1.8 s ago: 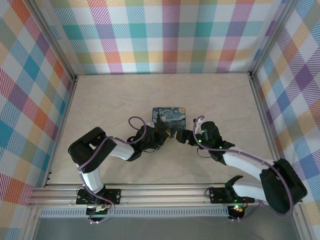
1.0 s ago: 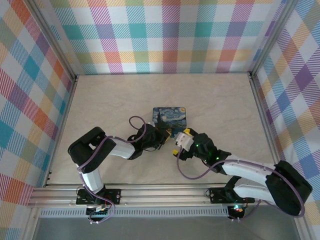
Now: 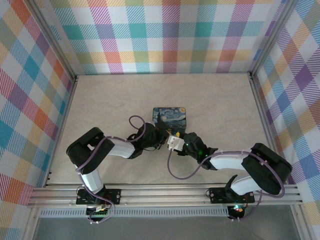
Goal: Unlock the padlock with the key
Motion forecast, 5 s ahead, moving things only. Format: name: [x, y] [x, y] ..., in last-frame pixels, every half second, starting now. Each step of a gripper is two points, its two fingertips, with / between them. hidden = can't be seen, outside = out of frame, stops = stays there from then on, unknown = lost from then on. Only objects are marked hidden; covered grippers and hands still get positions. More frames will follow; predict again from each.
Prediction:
small silver key: [173, 139] [173, 139] [172, 138] [171, 137] [171, 137] [172, 137] [171, 140] [169, 140] stops
robot's left gripper: [170, 135]/[170, 135] [170, 135]/[170, 135] [169, 134]/[169, 134] [169, 133]/[169, 133] [168, 136]/[170, 132] [156, 134]/[162, 126] [141, 129]/[148, 121] [144, 124]/[153, 116] [148, 125]/[157, 118] [147, 128]/[156, 122] [147, 131]/[156, 125]
robot's right gripper: [174, 142]/[177, 135] [175, 140]/[176, 137] [175, 138]/[175, 138] [174, 137]/[174, 137] [171, 138]/[171, 138] [173, 139]/[173, 139] [172, 141]/[172, 141] [172, 143]/[173, 143] [174, 141]/[178, 142] [173, 128]/[180, 129] [175, 129]/[180, 129]

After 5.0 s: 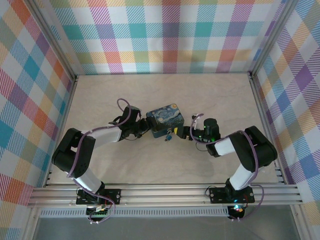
small blue padlock: [169, 136] [169, 136] [169, 136] [169, 136] [169, 136] [169, 136] [170, 135] [174, 133] [178, 133] [185, 137] [190, 151]
small silver key: [166, 140] [166, 140] [166, 140] [166, 140] [166, 140] [166, 140] [167, 139] [172, 137] [175, 137] [182, 141] [187, 155]
robot's left gripper: [147, 131]/[156, 125] [147, 131]/[156, 125] [147, 131]/[156, 125] [147, 131]/[156, 125] [147, 131]/[156, 125] [147, 131]/[156, 125] [147, 131]/[156, 125] [147, 132]/[156, 126] [145, 131]/[155, 124] [131, 125]/[144, 118] [125, 128]/[139, 121]
robot's right gripper: [175, 129]/[180, 129] [171, 135]/[176, 135] [170, 134]/[173, 134] [169, 132]/[172, 133] [169, 133]/[170, 133] [170, 133]/[170, 133] [172, 132]/[172, 132] [175, 131]/[175, 131] [181, 130]/[181, 130] [187, 135]/[187, 135] [191, 147]/[191, 147]

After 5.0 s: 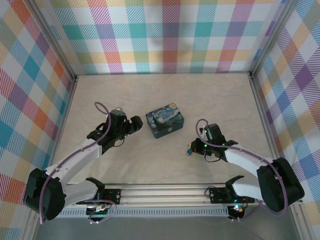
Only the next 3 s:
robot's left gripper: [125, 128]/[138, 121] [122, 130]/[136, 124] [113, 128]/[129, 122] [96, 116]/[115, 111] [96, 124]/[114, 121] [100, 122]/[117, 119] [101, 120]/[118, 119]
robot's right gripper: [191, 147]/[191, 147] [190, 147]/[191, 148] [193, 139]/[200, 140] [210, 117]/[227, 121] [217, 118]/[234, 121] [214, 114]/[230, 115] [213, 114]/[229, 115]

